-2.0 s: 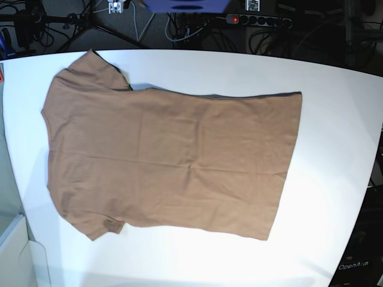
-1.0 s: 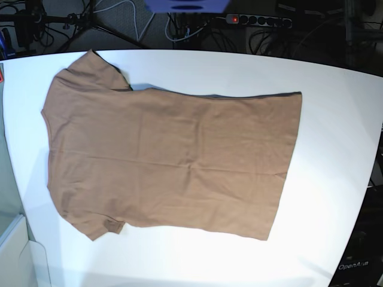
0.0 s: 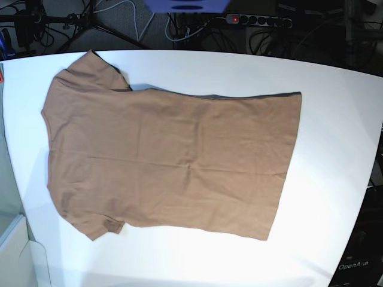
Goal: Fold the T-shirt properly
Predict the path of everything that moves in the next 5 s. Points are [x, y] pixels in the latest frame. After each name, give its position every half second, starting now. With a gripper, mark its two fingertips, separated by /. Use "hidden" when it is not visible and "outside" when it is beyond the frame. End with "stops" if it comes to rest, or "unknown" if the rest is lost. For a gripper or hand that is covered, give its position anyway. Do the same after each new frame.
robot's left gripper: [266, 0]/outside [273, 10]/[261, 9] [264, 31]/[252, 29] [265, 41]/[252, 39] [269, 55]/[256, 53] [278, 55]/[265, 54] [275, 52]/[262, 51] [283, 53]/[270, 52] [283, 53]/[271, 52] [283, 54]/[271, 52] [287, 54]/[275, 53]
robot's right gripper: outside [100, 9]/[94, 9] [98, 18]/[90, 19] [93, 47]/[86, 48] [93, 59]/[85, 60] [91, 60]/[74, 60] [87, 79]/[75, 75] [77, 79]/[70, 73] [78, 66]/[71, 59] [85, 66]/[78, 59] [92, 70]/[87, 66]

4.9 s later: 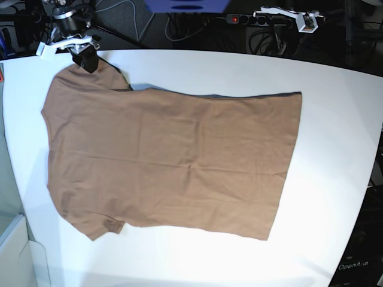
brown T-shirt: [166, 157] [166, 157] [166, 157] [166, 157] [166, 157] [166, 157] [168, 154] [173, 151] [174, 153] [175, 160] [173, 169]
robot's left gripper: [287, 54]/[275, 53] [288, 55]/[275, 55] [295, 73]/[283, 73] [314, 95]/[304, 95] [306, 95]/[297, 97] [294, 104]/[284, 105] [290, 102]/[289, 102] [305, 97]/[304, 97] [300, 100]/[299, 100] [302, 115]/[301, 115] [300, 142]/[299, 142]
robot's right gripper: [92, 72]/[84, 65] [92, 68]/[91, 67] [92, 68]/[91, 67] [91, 67]/[90, 67] [90, 67]/[90, 66] [90, 67]/[89, 66] [90, 67]/[89, 67] [80, 78]/[79, 77] [76, 93]/[75, 93] [73, 113]/[72, 112] [75, 135]/[74, 135]

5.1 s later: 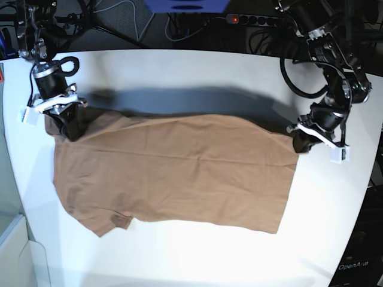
robot's left gripper: [299, 149]/[298, 149] [300, 179]/[299, 179] [295, 177]/[294, 177] [294, 184]/[293, 184] [286, 182]/[284, 183] [290, 181]/[285, 183] [305, 173]/[283, 182] [294, 177]/[293, 177] [283, 169]/[283, 170] [288, 161]/[287, 161] [286, 155]/[286, 155]
robot's right gripper: [74, 139]/[73, 139] [81, 154]/[80, 154] [80, 164]/[79, 164] [80, 172]/[79, 171] [80, 167]/[79, 167] [85, 168]/[77, 163] [87, 166]/[76, 160] [81, 154]/[80, 154] [77, 148]/[76, 147] [79, 134]/[78, 134] [78, 120]/[78, 120]

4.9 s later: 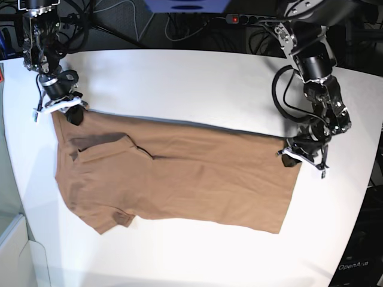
brown T-shirt: [169, 172] [170, 161] [170, 148] [170, 140] [171, 132] [169, 129] [169, 129] [174, 126] stops
robot's left gripper: [286, 157]/[286, 157] [290, 139]/[289, 139] [289, 118]/[289, 118] [286, 104]/[285, 104] [289, 94]/[288, 94] [290, 94]/[289, 94] [290, 95]/[289, 95] [298, 94]/[297, 94] [298, 99]/[297, 99] [297, 108]/[296, 107] [317, 145]/[315, 145]
robot's right gripper: [79, 123]/[78, 123] [76, 108]/[76, 108] [76, 96]/[75, 96] [72, 88]/[72, 87] [68, 84]/[68, 83] [65, 81]/[64, 80] [68, 86]/[67, 85] [69, 98]/[68, 98] [68, 105]/[67, 105] [67, 116]/[67, 116] [82, 157]/[81, 157]

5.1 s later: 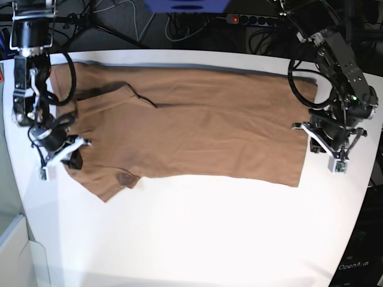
robot's left gripper: [320, 148]/[315, 148] [323, 147]/[313, 146] [323, 144]/[312, 143] [322, 140]/[312, 139] [321, 134]/[311, 133] [321, 130]/[311, 129] [322, 130]/[311, 129] [322, 131]/[311, 129] [322, 136]/[312, 134] [323, 163]/[313, 163] [317, 166]/[297, 169]
robot's right gripper: [82, 166]/[81, 166] [94, 179]/[85, 180] [87, 196]/[73, 198] [100, 183]/[85, 186] [97, 191]/[82, 193] [96, 191]/[81, 191] [96, 190]/[92, 190] [93, 189]/[92, 189] [94, 185]/[93, 185] [95, 181]/[93, 181] [93, 180]/[92, 181]

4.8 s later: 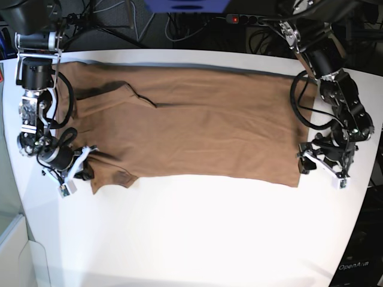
brown T-shirt: [178, 124] [178, 124] [178, 124] [178, 124] [175, 120] [171, 115] [168, 109] [166, 102] [166, 100] [166, 98] [165, 95]
robot's left gripper: [324, 168]/[303, 169] [311, 176]/[291, 180] [305, 184]/[288, 190] [295, 183]/[294, 184] [299, 193]/[298, 193] [302, 181]/[301, 181] [305, 147]/[303, 147] [308, 138]/[307, 139] [308, 135]/[307, 135] stops
robot's right gripper: [93, 180]/[92, 181] [93, 180]/[92, 180] [88, 179]/[87, 179] [87, 179]/[86, 179] [83, 185]/[81, 185] [68, 170]/[67, 170] [56, 143]/[55, 144] [50, 123]/[48, 123] [54, 111]/[52, 111] [49, 95]/[48, 95] [50, 90]/[48, 90]

